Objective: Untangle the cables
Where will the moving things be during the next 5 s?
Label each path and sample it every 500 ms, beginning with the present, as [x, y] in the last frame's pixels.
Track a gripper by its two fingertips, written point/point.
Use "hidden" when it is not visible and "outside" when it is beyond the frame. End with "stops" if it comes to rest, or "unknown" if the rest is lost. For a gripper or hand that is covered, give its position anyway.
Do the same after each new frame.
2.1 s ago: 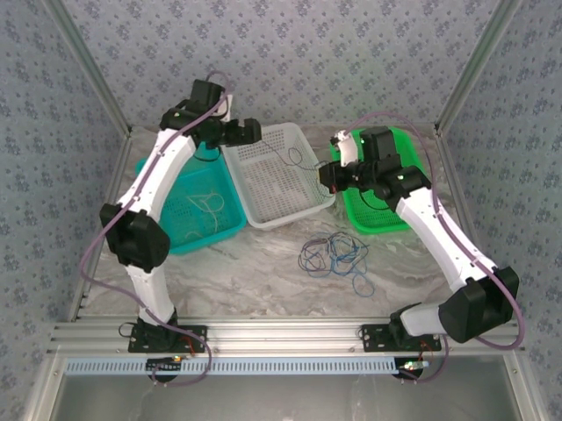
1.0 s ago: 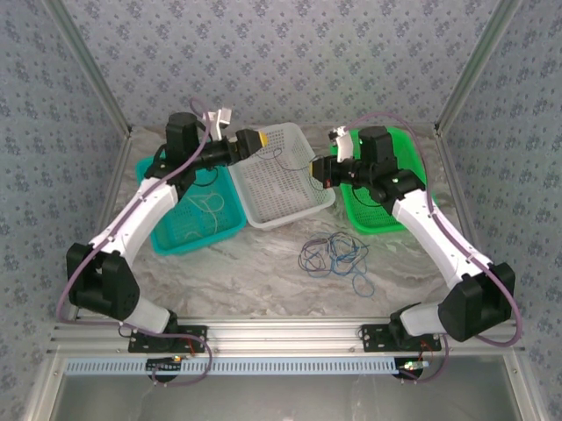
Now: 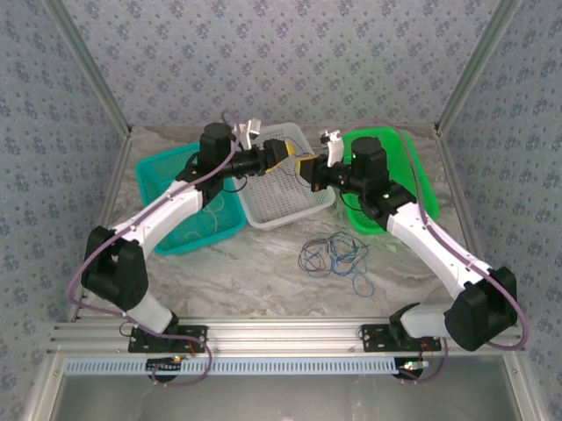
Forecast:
dark purple cable: [298, 161] [298, 164] [302, 168] [291, 170] [279, 171] [271, 174] [267, 175] stops
robot's left gripper: [283, 159]/[293, 151] [288, 152]/[294, 147] [291, 148]/[291, 148] [275, 149]/[275, 149] [264, 153]/[264, 153] [258, 140]/[258, 140] [261, 163]/[275, 154] [265, 187]/[284, 188] [300, 236]/[310, 246] [303, 237]/[312, 248] [310, 241]/[313, 244]
robot's right gripper: [297, 163]/[298, 162] [293, 167]/[293, 166] [295, 175]/[295, 175] [308, 180]/[309, 180] [310, 172]/[311, 171] [300, 181]/[305, 179] [303, 180]/[321, 173] [327, 225]/[346, 223] [342, 220]/[360, 222] [350, 218]/[369, 222] [353, 221]/[372, 225]

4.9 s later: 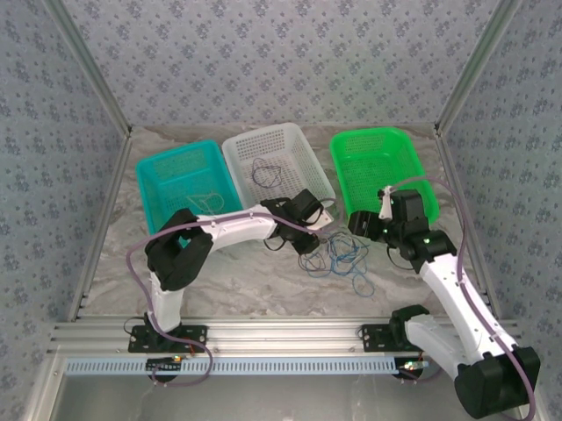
dark purple cable: [321, 252] [321, 251] [317, 238] [311, 234] [310, 232] [311, 232] [309, 230] [312, 232] [310, 214] [308, 196] [308, 185]
dark purple cable: [331, 254] [331, 254] [330, 252] [327, 251] [326, 250] [323, 251] [323, 251] [321, 248] [320, 250] stops
blue cable: [345, 265] [345, 265] [342, 265] [341, 265] [340, 265] [339, 266] [339, 266] [336, 264] stops
white cable: [334, 250] [334, 250] [332, 247] [329, 245] [328, 245] [328, 245] [328, 245] [326, 244] stops
robot's left gripper: [308, 240]/[313, 246] [314, 240]/[314, 240] [313, 220]/[313, 220] [309, 212]/[309, 212] [310, 210]/[310, 210] [310, 210]/[310, 210] [308, 207]/[308, 207] [313, 210]/[313, 210] [303, 177]/[303, 177] [297, 168]/[297, 168] [296, 170]/[296, 170]
robot's right gripper: [352, 220]/[371, 224] [359, 222]/[378, 226] [350, 221]/[369, 223] [323, 223]/[345, 219] [319, 213]/[344, 211] [314, 209]/[338, 208] [313, 215]/[336, 213] [304, 209]/[326, 208] [310, 226]/[331, 226] [321, 232]/[344, 233] [331, 210]/[354, 211]

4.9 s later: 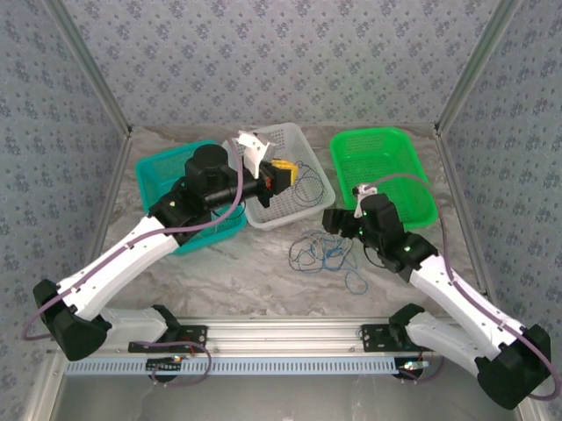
dark purple cable: [307, 184] [309, 189] [308, 191] [307, 187] [331, 190] [322, 188] [321, 190] [325, 189] [325, 190] stops
robot's left gripper: [296, 169]/[296, 169] [297, 175]/[297, 175] [297, 177]/[297, 177] [286, 181]/[287, 181] [271, 190]/[288, 202] [268, 185]/[290, 197] [280, 188]/[300, 196] [299, 189]/[312, 191] [304, 189]/[316, 189] [312, 192]/[320, 191] [318, 192]/[320, 192]
robot's right gripper: [327, 213]/[351, 213] [326, 204]/[347, 205] [316, 195]/[334, 197] [330, 186]/[331, 185] [344, 168]/[345, 168] [344, 149]/[345, 149] [339, 149]/[340, 149] stops

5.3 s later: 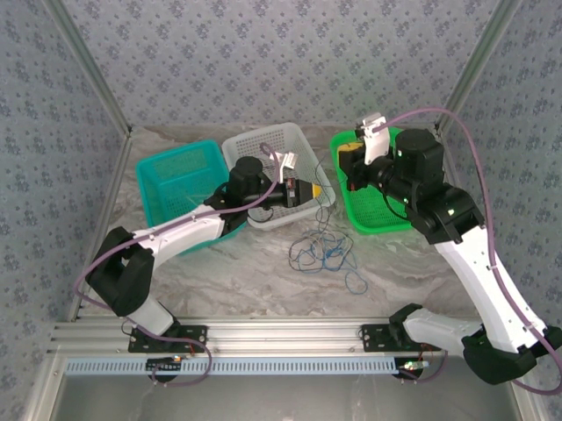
dark purple cable: [323, 196] [318, 199] [315, 201] [310, 203] [296, 205] [301, 197] [296, 182] [285, 172] [282, 177] [281, 186] [280, 193]
robot's left gripper: [320, 190]/[320, 190] [321, 181]/[321, 181] [332, 182]/[332, 182] [345, 182]/[345, 182] [345, 185]/[345, 185] [318, 188]/[318, 188] [281, 185]/[281, 185] [258, 152]/[258, 152] [246, 151]/[254, 148] [242, 152]/[269, 146] [249, 158]/[277, 158]
robot's right gripper: [340, 150]/[341, 150] [322, 171]/[323, 170] [304, 176]/[305, 176] [291, 173]/[292, 172] [265, 178]/[266, 177] [287, 157]/[288, 157] [316, 136]/[316, 135] [311, 147]/[312, 147] [307, 168]/[308, 168] [297, 181]/[315, 176] [306, 171]/[327, 165]

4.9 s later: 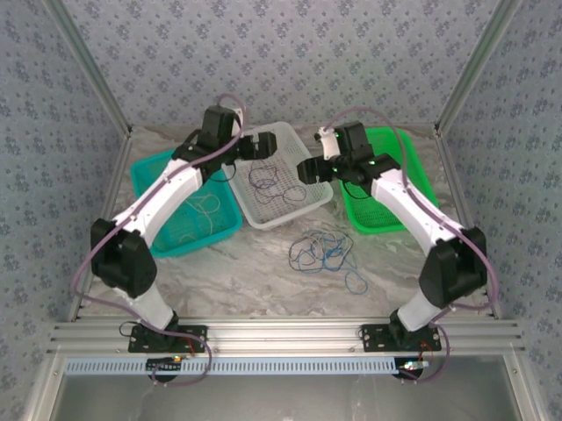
dark purple cable: [317, 252] [317, 252] [317, 252] [317, 252] [316, 249] [314, 233] [313, 216] [310, 198] [319, 153] [341, 126] [339, 129]
white cable: [322, 246] [322, 246] [322, 246] [322, 246] [323, 244] [326, 237] [324, 237] [318, 241] [318, 241] [322, 233] [321, 226]
robot's left gripper: [244, 145]/[272, 142] [241, 195]/[267, 197] [241, 194]/[267, 194] [240, 195]/[266, 195] [239, 196]/[265, 196] [245, 192]/[269, 193] [278, 188]/[298, 201] [313, 176]/[329, 193] [317, 183]/[329, 193] [319, 197]/[326, 202] [318, 192]/[318, 192]
robot's right gripper: [301, 170]/[323, 165] [316, 239]/[330, 235] [308, 257]/[320, 251] [305, 261]/[314, 255] [308, 251]/[308, 250] [314, 191]/[315, 191] [311, 164]/[312, 164] [310, 142]/[311, 142] [340, 73]/[341, 73] [389, 4]/[390, 4] outside

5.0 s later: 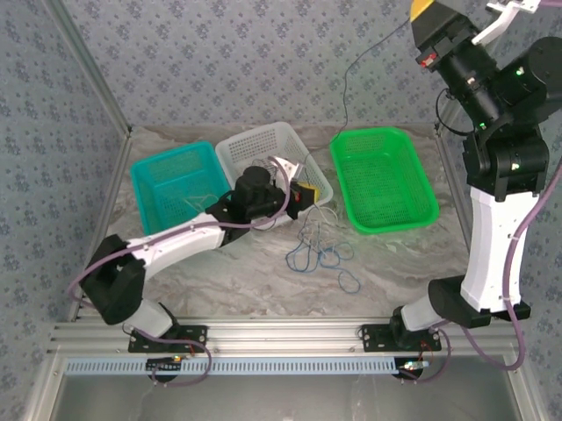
dark purple cable: [339, 129] [298, 186] [296, 187] [296, 187] [296, 186] [288, 180] [272, 166] [264, 165] [274, 171] [282, 176] [284, 177]
blue cable: [324, 262] [319, 257] [316, 257] [316, 257] [316, 257] [317, 246] [318, 224] [317, 219] [315, 221] [308, 226] [306, 227]
white cable: [321, 226] [315, 220] [314, 220] [314, 220] [314, 220] [333, 209] [370, 188] [375, 187] [366, 197] [336, 223] [323, 230]
robot's left gripper: [318, 191]/[318, 191] [307, 161]/[307, 161] [305, 166]/[305, 166] [306, 168]/[306, 168] [306, 168]/[306, 168] [281, 154]/[281, 154] [229, 122]/[229, 122] [222, 113]/[222, 113] [251, 125]/[251, 125] [268, 123]/[268, 123] [282, 132]/[282, 132]
robot's right gripper: [420, 0]/[420, 0] [367, 73]/[378, 82] [337, 152]/[355, 152] [326, 188]/[341, 193] [316, 189]/[324, 194] [362, 185]/[362, 185] [418, 181]/[419, 181] [435, 169]/[435, 169] [415, 184]/[415, 184] [362, 221]/[363, 221] [342, 223]/[353, 229]

